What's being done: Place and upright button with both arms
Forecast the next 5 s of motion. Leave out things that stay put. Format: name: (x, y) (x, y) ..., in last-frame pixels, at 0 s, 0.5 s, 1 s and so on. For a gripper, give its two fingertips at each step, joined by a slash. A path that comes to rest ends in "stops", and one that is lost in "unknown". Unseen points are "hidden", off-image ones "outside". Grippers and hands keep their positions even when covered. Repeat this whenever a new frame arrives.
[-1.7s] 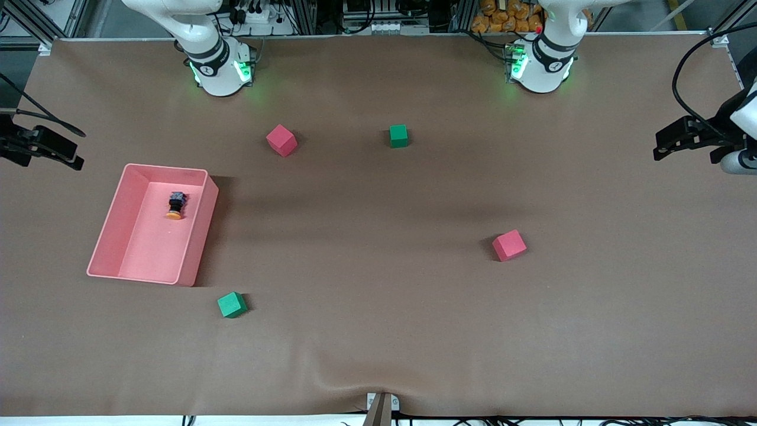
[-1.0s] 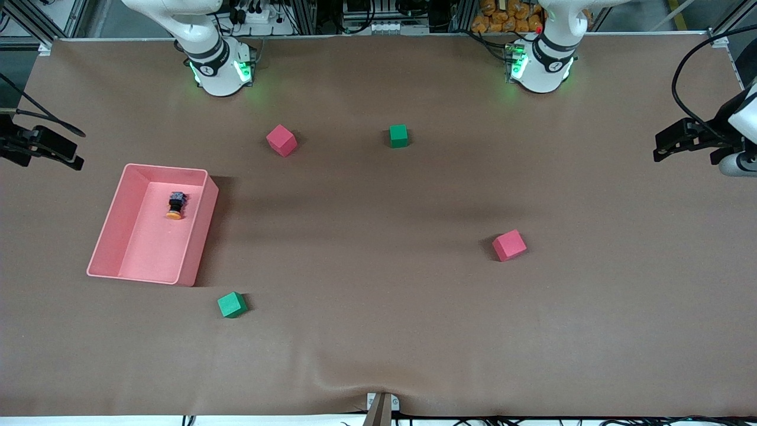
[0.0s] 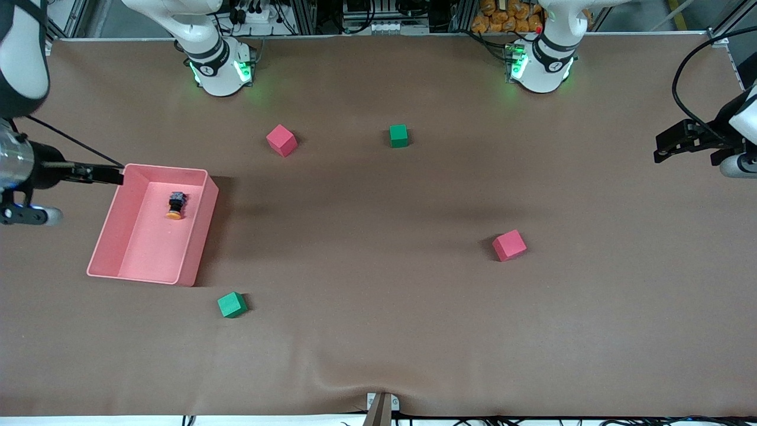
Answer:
robot's right gripper: (78, 175)/(120, 179) (103, 187)/(141, 190) (126, 199)/(160, 201) (142, 199)/(172, 203) (148, 204)/(177, 207) (155, 205)/(184, 209) (156, 211)/(185, 213) (160, 210)/(188, 213) (163, 211)/(191, 214) stops

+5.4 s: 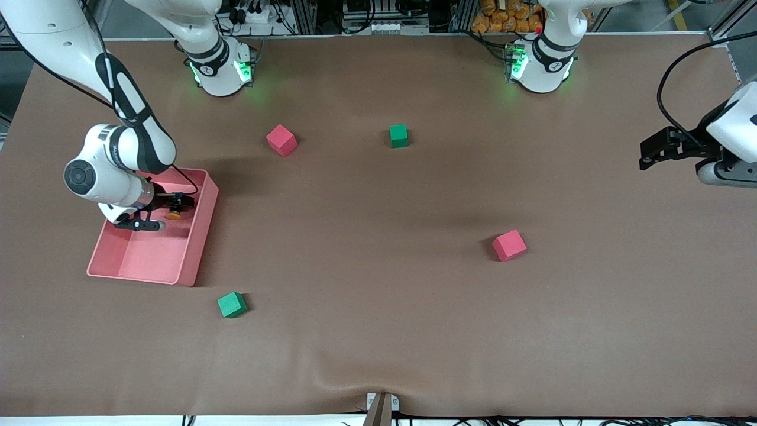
black button with orange cap: (176, 205) (176, 205) (176, 205) (176, 205) (176, 205) (176, 205) (176, 205) (176, 205) (175, 208) (165, 213) (152, 218)
robot's right gripper: (163, 203)/(190, 204) (164, 197)/(192, 198) (166, 194)/(193, 193) (166, 193)/(194, 192) (166, 197)/(194, 196) (167, 199)/(194, 199) (168, 199)/(194, 198) (176, 197)/(189, 197) (173, 199)/(186, 198) (161, 205)/(174, 203) (147, 209)/(161, 206)

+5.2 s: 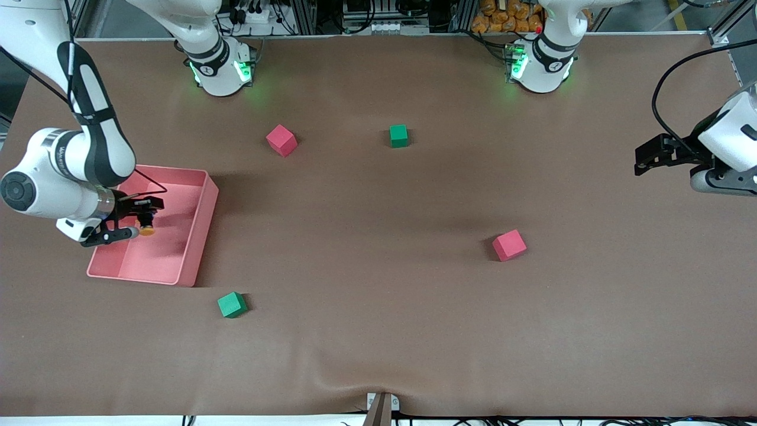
black button with orange cap: (147, 220) (139, 224) (155, 230) (200, 229) (250, 227) (328, 216) (384, 210) (416, 206) (431, 202) stops
robot's left gripper: (638, 172)/(690, 176) (641, 173)/(693, 177) (644, 177)/(696, 181) (635, 178)/(687, 183) (626, 179)/(677, 184) (629, 179)/(680, 183) (628, 179)/(679, 183) (628, 179)/(679, 183) (631, 180)/(681, 183) (634, 182)/(684, 185) (625, 188)/(673, 191)
robot's right gripper: (144, 212)/(157, 209) (134, 216)/(149, 212) (146, 222)/(160, 217) (195, 224)/(210, 217) (242, 223)/(257, 215) (326, 212)/(341, 207) (379, 203)/(393, 199) (412, 200)/(426, 197) (424, 195)/(437, 193) (417, 199)/(447, 193) (400, 212)/(433, 208)

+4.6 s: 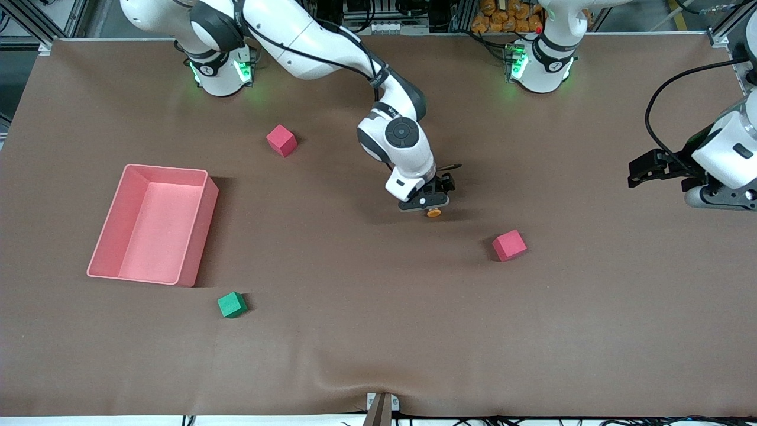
robot's left gripper: (632, 183)/(682, 187) (620, 189)/(667, 193) (594, 199)/(640, 204) (516, 203)/(557, 204) (461, 199)/(496, 198) (429, 196)/(463, 194) (418, 200)/(447, 196) (417, 198)/(443, 194) (417, 199)/(439, 194) (414, 197)/(435, 193) (421, 203)/(441, 199)
robot's right gripper: (416, 199)/(446, 194) (390, 214)/(423, 211) (326, 226)/(362, 221) (235, 225)/(272, 219) (176, 206)/(214, 201) (150, 197)/(188, 192) (127, 193)/(166, 187) (111, 179)/(151, 174) (71, 165)/(113, 160) (50, 153)/(95, 149) (51, 152)/(96, 148)

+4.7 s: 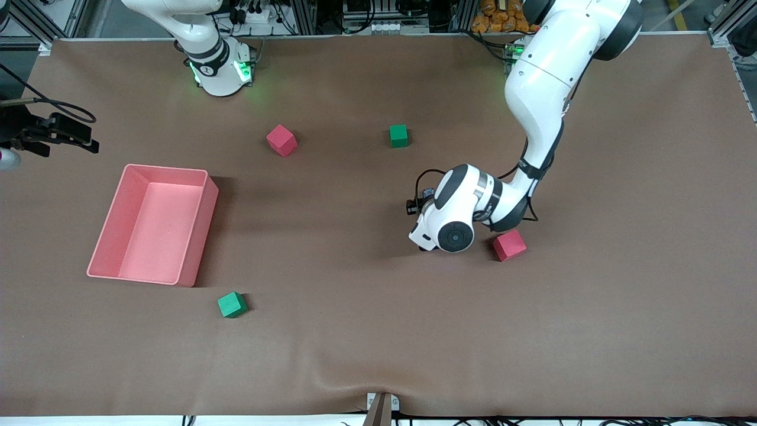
black button with orange cap: (432, 202) (432, 202) (432, 202) (432, 202) (432, 202) (432, 202) (431, 204) (429, 207) (430, 230) (429, 246) (428, 254)
robot's left gripper: (416, 199)/(437, 195) (421, 203)/(441, 198) (418, 201)/(437, 196) (418, 200)/(437, 196) (419, 199)/(438, 194) (420, 198)/(437, 194) (421, 198)/(436, 194) (420, 201)/(433, 198) (419, 224)/(432, 220) (426, 259)/(440, 254) (429, 266)/(443, 261)
robot's right gripper: (51, 152)/(96, 148) (50, 152)/(96, 148) (49, 152)/(95, 148) (45, 149)/(91, 146) (43, 148)/(89, 145) (42, 148)/(88, 145) (32, 145)/(78, 146) (17, 142)/(63, 146) (18, 142)/(64, 145) (19, 142)/(66, 145) (24, 143)/(71, 146)

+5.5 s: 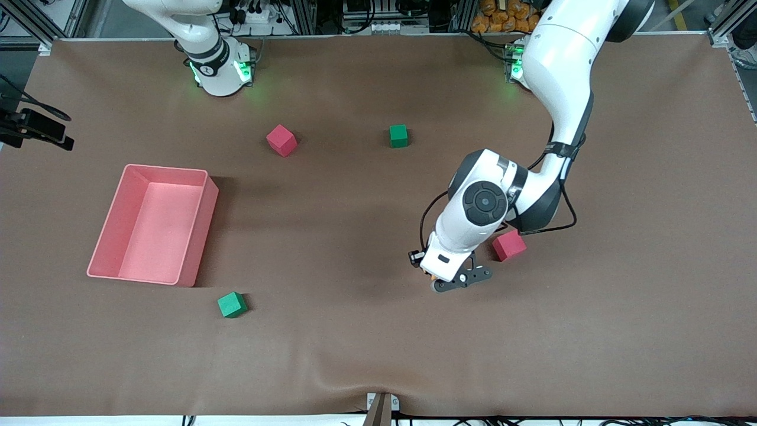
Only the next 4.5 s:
black button with orange cap: (426, 262) (412, 266) (397, 260) (383, 245) (378, 237) (378, 232) stops
robot's left gripper: (421, 265)/(435, 261) (406, 268)/(421, 265) (385, 253)/(399, 251) (372, 243)/(385, 239) (368, 238)/(381, 233) (371, 230)/(383, 225) (372, 231)/(384, 226) (368, 230)/(386, 222) (363, 225)/(390, 211) (354, 203)/(385, 188)

